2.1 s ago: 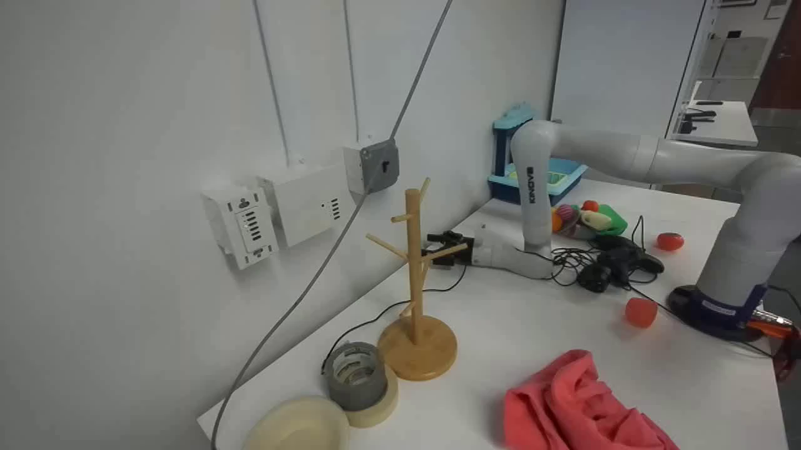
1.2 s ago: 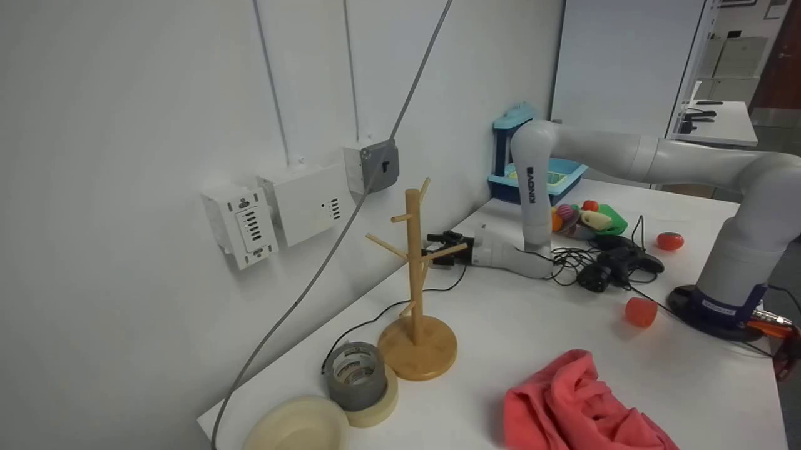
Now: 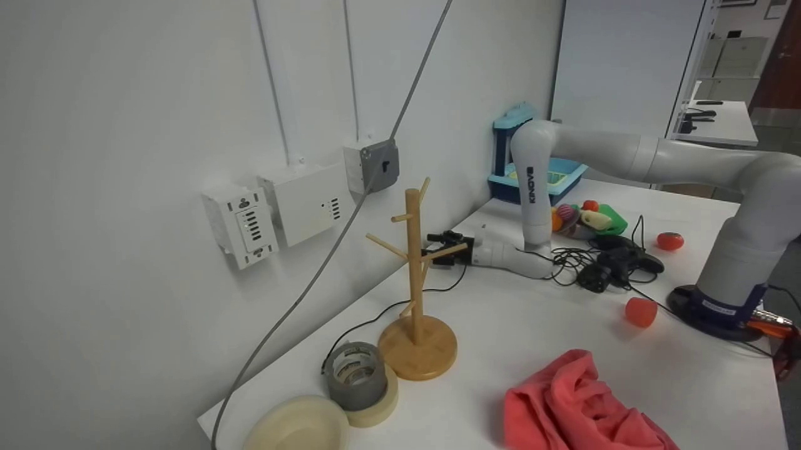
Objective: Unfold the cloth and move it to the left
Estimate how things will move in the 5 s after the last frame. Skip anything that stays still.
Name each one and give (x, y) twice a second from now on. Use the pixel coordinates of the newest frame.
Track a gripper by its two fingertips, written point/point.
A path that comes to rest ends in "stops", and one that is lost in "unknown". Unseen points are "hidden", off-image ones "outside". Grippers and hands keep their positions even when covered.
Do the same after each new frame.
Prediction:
red printed shirt: (581, 416) (581, 416) (581, 416) (581, 416) (581, 416) (581, 416) (581, 416) (581, 416) (588, 413) (623, 406) (646, 405)
gripper: outside (764, 362)/(754, 413) (745, 362)/(733, 410) (705, 349)/(690, 395) (633, 357)/(616, 403) (611, 388)/(593, 434) (594, 420)/outside (585, 433)/(580, 443) (614, 409)/(612, 414) (695, 388)/(692, 392) (729, 368)/(724, 372)

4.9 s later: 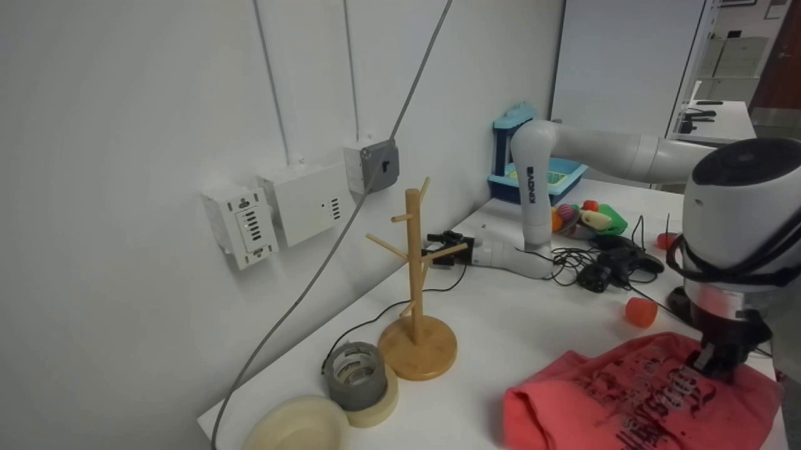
red printed shirt: (646, 404) (643, 412) (643, 413) (643, 413) (643, 413) (643, 413) (636, 416) (622, 423) (609, 430) (605, 430) (603, 428)
gripper: (727, 371)/(722, 375) (754, 351)/(730, 367) (730, 334)/(684, 370) (645, 334)/(611, 368) (611, 373)/(583, 406) (586, 380)/(559, 413) (577, 397)/(550, 429) (554, 419)/outside outside outside outside

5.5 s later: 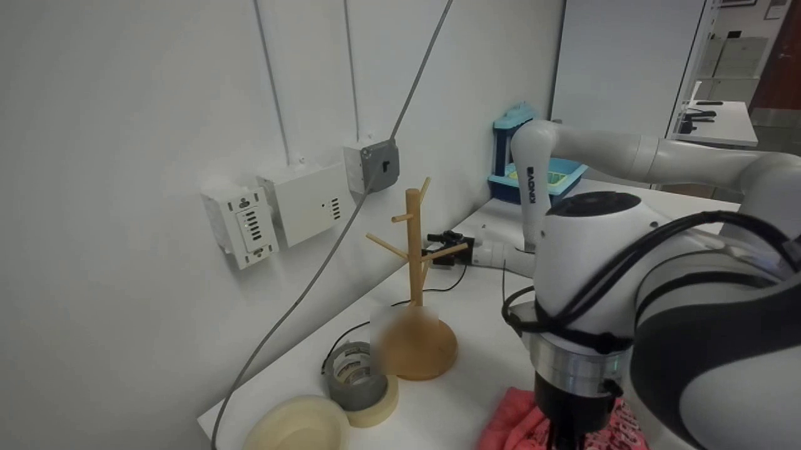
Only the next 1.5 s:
gripper: (566, 443)/outside (629, 424)/outside (684, 394)/outside (717, 389)/outside

